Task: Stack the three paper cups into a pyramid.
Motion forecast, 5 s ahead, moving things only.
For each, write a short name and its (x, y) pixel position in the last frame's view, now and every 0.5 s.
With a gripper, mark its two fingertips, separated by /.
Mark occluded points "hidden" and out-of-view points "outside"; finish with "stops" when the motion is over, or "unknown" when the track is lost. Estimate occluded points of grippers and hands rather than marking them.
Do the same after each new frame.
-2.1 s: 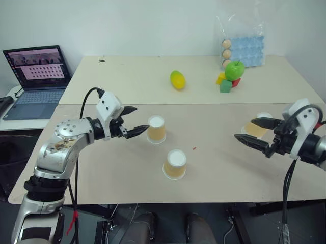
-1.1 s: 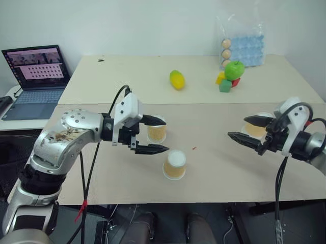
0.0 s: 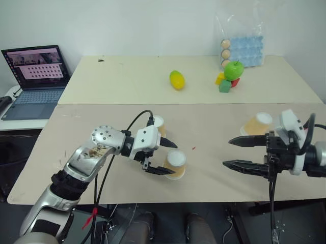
tan paper cup: (175, 165) (177, 162) (179, 161) (179, 162) (180, 163) (184, 158) (197, 139) (202, 136) (200, 134) stops
left gripper: (178, 147)/(176, 172) (182, 145)/(180, 169) (185, 142)/(184, 166) (186, 143)/(186, 167) (187, 145)/(187, 167) (190, 143)/(191, 161) (203, 126)/(205, 141) (208, 123)/(212, 139) (206, 109)/(212, 129) (206, 86)/(216, 107) (182, 88)/(193, 109)
right gripper: (228, 142)/(222, 163) (226, 137)/(220, 158) (227, 134)/(221, 155) (229, 131)/(221, 151) (230, 129)/(222, 149) (230, 128)/(222, 148) (230, 128)/(221, 148) stops

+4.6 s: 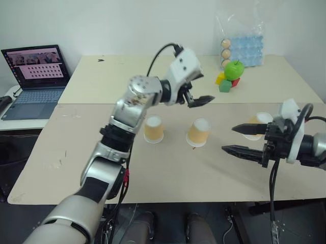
tan paper cup: (199, 133) (199, 133) (199, 133) (199, 133) (199, 133) (199, 133) (200, 133) (203, 133) stops
tan paper cup: (154, 129) (154, 129) (154, 129) (154, 129) (155, 129) (159, 126) (166, 125) (183, 134) stops
left gripper: (204, 75)/(215, 98) (176, 91)/(187, 112) (149, 107)/(159, 126) (142, 113)/(153, 130) (152, 113)/(165, 129) (160, 109)/(171, 121) (168, 107)/(178, 119) (189, 116)/(197, 130) (188, 117)/(196, 132) stops
right gripper: (231, 129)/(221, 147) (228, 129)/(218, 147) (224, 130)/(214, 147) (224, 129)/(213, 146) (225, 129)/(214, 146) stops

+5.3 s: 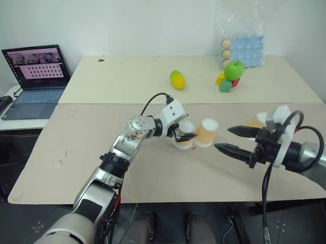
tan paper cup: (256, 127) (255, 126) (255, 126) (251, 124) (249, 122) (248, 121) (248, 121) (248, 121) (235, 103) (219, 104) (205, 109)
left gripper: (188, 115)/(198, 135) (177, 92)/(186, 116) (174, 100)/(184, 123) (175, 100)/(185, 122) (172, 97)/(183, 119) (170, 95)/(182, 117) (169, 95)/(181, 116) (168, 94)/(180, 116) (157, 104)/(168, 126) (158, 104)/(169, 126) (161, 104)/(172, 126)
right gripper: (227, 129)/(214, 145) (237, 127)/(222, 141) (295, 120)/(271, 124) (274, 118)/(252, 121) (264, 112)/(244, 116) (260, 110)/(241, 114) (258, 109)/(241, 112) (258, 109)/(242, 111) (239, 82)/(227, 97) (221, 83)/(210, 98) (205, 89)/(197, 104)

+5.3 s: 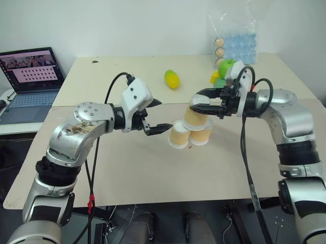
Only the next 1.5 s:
right gripper: (196, 93)/(189, 107) (196, 92)/(188, 108) (219, 82)/(210, 99) (253, 87)/(241, 100)

